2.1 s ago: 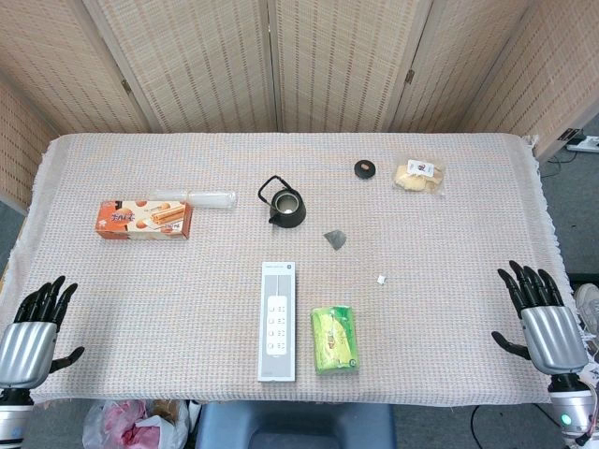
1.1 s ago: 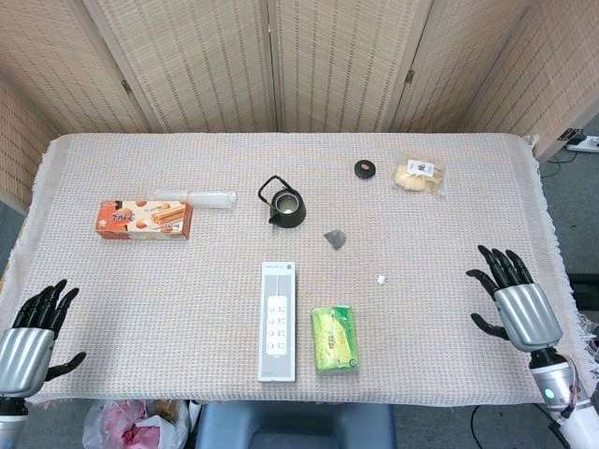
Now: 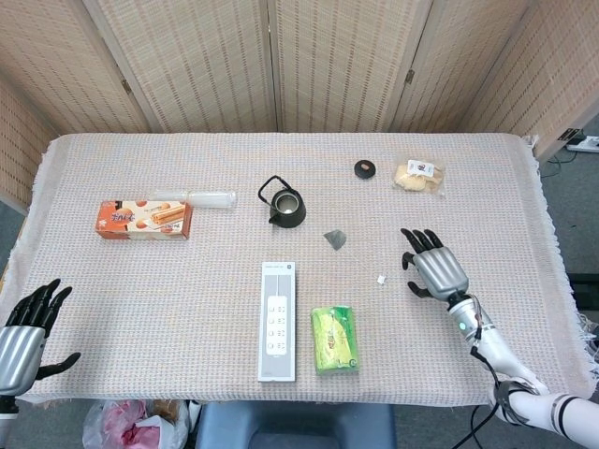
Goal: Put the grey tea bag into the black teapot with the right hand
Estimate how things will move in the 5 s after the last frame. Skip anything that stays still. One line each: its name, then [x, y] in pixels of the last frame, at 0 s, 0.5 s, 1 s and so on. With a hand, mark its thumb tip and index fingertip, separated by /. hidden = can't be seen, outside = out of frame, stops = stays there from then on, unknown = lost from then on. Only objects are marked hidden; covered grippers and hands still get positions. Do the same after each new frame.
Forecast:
grey pyramid tea bag: [335, 239] [335, 239] [335, 239] [335, 239] [335, 239] [335, 239] [339, 242] [357, 260] [357, 262] [332, 237] [322, 228]
left robot hand: [79, 354]/[70, 287] [78, 355]/[69, 288] [77, 355]/[69, 288] [76, 354]/[68, 288] [74, 353]/[65, 287] [73, 353]/[63, 286] [73, 353]/[63, 287] [74, 354]/[65, 288] [71, 352]/[60, 286] [65, 348]/[51, 281] [57, 344]/[41, 277]
right robot hand: [409, 283]/[405, 268] [398, 283]/[394, 270] [391, 285]/[387, 274] [385, 286]/[381, 276] [381, 283]/[379, 276] [380, 280]/[380, 276] [378, 273]/[379, 269] [371, 256]/[374, 253] [360, 234]/[363, 230] [339, 213]/[343, 209] [319, 195]/[322, 190]

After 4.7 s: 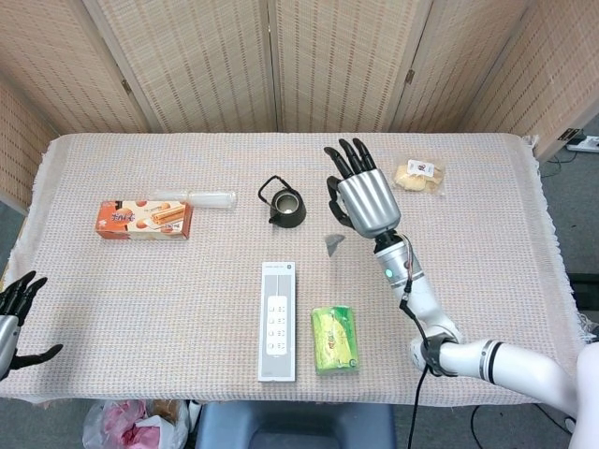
grey pyramid tea bag: [333, 242] [314, 219] [289, 197] [288, 215] [291, 207] stops
left robot hand: [62, 346]/[46, 279] [54, 342]/[37, 275] [51, 341]/[33, 274] [49, 341]/[30, 274] [48, 340]/[28, 273] [50, 340]/[30, 273] stops
right robot hand: [331, 203]/[334, 198] [311, 190]/[314, 185] [296, 181]/[299, 177] [286, 178]/[289, 174] [283, 180]/[285, 176] [287, 187]/[288, 182] [296, 214]/[294, 209] [305, 240]/[295, 224] [326, 251]/[305, 218] [324, 235]/[305, 203] [317, 222]/[301, 192]

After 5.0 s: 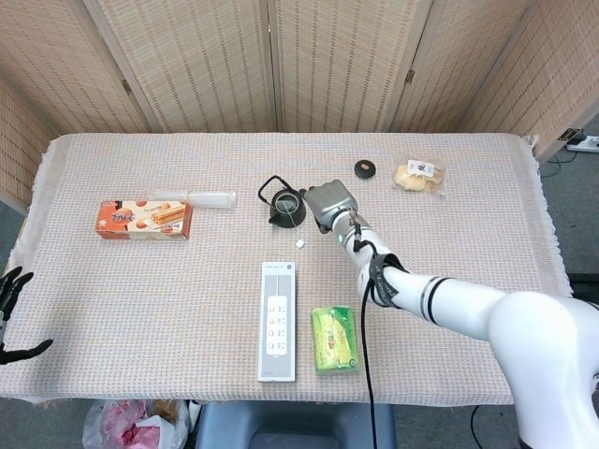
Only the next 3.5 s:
left robot hand: [51, 340]/[33, 273] [51, 341]/[31, 274] [49, 342]/[29, 275] [48, 342]/[28, 275] [48, 341]/[28, 275] [48, 341]/[29, 275] [54, 344]/[36, 277] [62, 349]/[47, 281]
right robot hand: [317, 222]/[301, 192] [306, 226]/[290, 198] [299, 227]/[285, 201] [298, 227]/[285, 201] [298, 229]/[285, 202] [298, 228]/[285, 201] [302, 242]/[281, 213] [375, 261]/[355, 220]

